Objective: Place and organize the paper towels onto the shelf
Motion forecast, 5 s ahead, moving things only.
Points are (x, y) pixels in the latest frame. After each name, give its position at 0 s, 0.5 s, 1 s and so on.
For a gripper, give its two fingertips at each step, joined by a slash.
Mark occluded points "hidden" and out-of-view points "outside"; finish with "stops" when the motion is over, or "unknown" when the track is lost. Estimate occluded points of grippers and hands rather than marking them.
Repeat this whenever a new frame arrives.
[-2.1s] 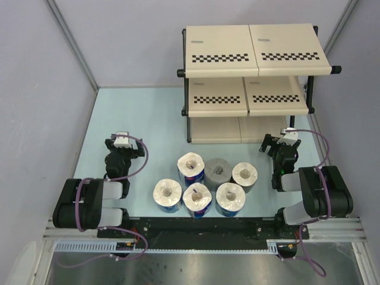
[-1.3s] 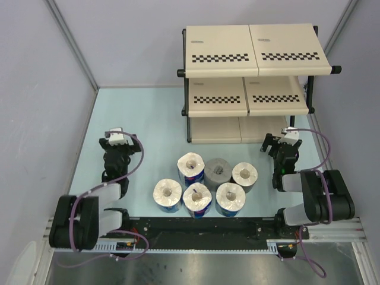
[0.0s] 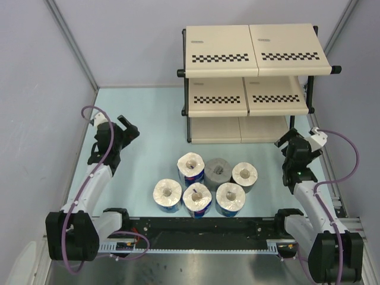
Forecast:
dark blue Tempo paper roll: (191, 170) (191, 170) (191, 170) (191, 170) (191, 170) (191, 170) (191, 170) (191, 171) (191, 171) (189, 165) (190, 140)
robot's left gripper: (120, 139)/(135, 127) (133, 138)/(150, 130) (139, 145)/(158, 141) (142, 145)/(161, 143) (143, 148)/(162, 146) (141, 148)/(160, 148) (139, 151)/(159, 151) stops
robot's right gripper: (285, 138)/(301, 151) (274, 135)/(292, 146) (229, 148)/(251, 148) (201, 161)/(220, 151) (195, 161)/(210, 150) (193, 162)/(209, 152) (192, 165)/(206, 155) (190, 165)/(201, 157) (192, 164)/(197, 160) (192, 159)/(197, 155) (194, 138)/(200, 134)

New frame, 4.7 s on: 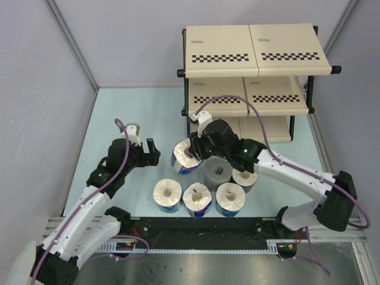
dark blue Tempo paper roll: (186, 157) (193, 128) (211, 78) (223, 43) (223, 40) (223, 40) (224, 37) (229, 34) stops
robot's right gripper: (190, 150)/(195, 146) (200, 123)/(207, 119) (234, 63)/(244, 61) (233, 36)/(242, 35) (233, 35)/(242, 34) (227, 35)/(246, 33) (225, 29)/(248, 27) (224, 31)/(249, 28) (268, 61)/(292, 59) (227, 151)/(246, 149) (222, 167)/(239, 165)

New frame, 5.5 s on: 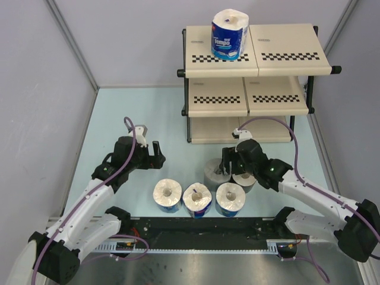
grey paper roll: (218, 174) (218, 174) (218, 174) (220, 164) (229, 131) (230, 105) (230, 93) (227, 92) (223, 93) (214, 90) (208, 86)
robot's right gripper: (220, 166)/(235, 163) (219, 170)/(232, 165) (216, 170)/(228, 165) (223, 167)/(229, 165) (237, 128)/(244, 128) (240, 102)/(246, 103) (239, 90)/(245, 91) (234, 90)/(244, 91) (236, 87)/(250, 89) (235, 87)/(248, 89) (238, 99)/(254, 101)

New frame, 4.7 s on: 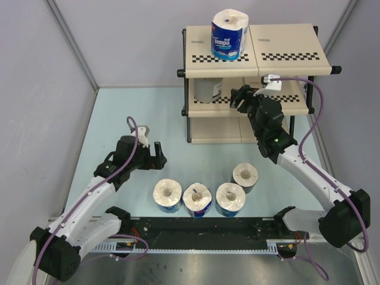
black-wrapped paper roll: (244, 178) (244, 178) (244, 178) (245, 178) (248, 163) (261, 128) (268, 103) (266, 95) (264, 86) stops
robot's right gripper: (233, 89)/(248, 91) (244, 126)/(261, 129) (250, 171)/(266, 177) (248, 175)/(259, 179) (253, 164)/(260, 167) (270, 120)/(279, 123) (283, 98)/(290, 102) (277, 91)/(283, 95) (272, 85)/(284, 92) (273, 95)/(286, 101) (248, 158)/(262, 161)

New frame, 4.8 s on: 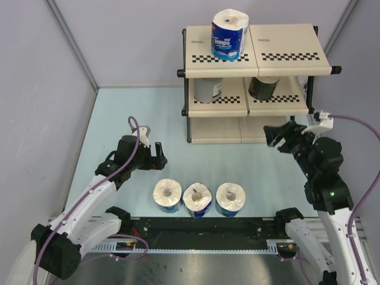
light blue paper roll: (230, 199) (230, 199) (228, 199) (226, 199) (227, 197) (228, 182) (236, 153) (235, 133) (232, 127) (232, 124) (232, 121)
robot's right gripper: (264, 127)/(279, 130) (235, 183)/(250, 184) (222, 193)/(238, 191) (230, 187)/(247, 186) (227, 195)/(244, 193) (231, 194)/(240, 193) (250, 147)/(258, 149) (240, 130)/(248, 132) (239, 124)/(247, 126) (238, 119)/(252, 124) (200, 177)/(212, 169)

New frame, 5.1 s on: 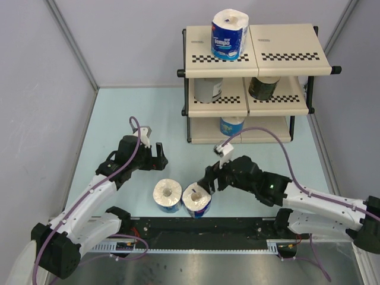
light blue paper roll: (168, 195) (168, 195) (168, 195) (168, 196) (169, 196) (180, 184) (211, 153) (255, 144) (261, 130) (258, 124) (256, 120)
robot's right gripper: (198, 182)/(210, 172) (176, 193)/(186, 179) (172, 192)/(183, 178) (167, 191)/(177, 178) (168, 189)/(173, 183) (173, 179)/(179, 174) (211, 146)/(220, 145) (266, 139)/(274, 143) (270, 130)/(277, 134) (266, 121)/(272, 126) (265, 117)/(275, 125)

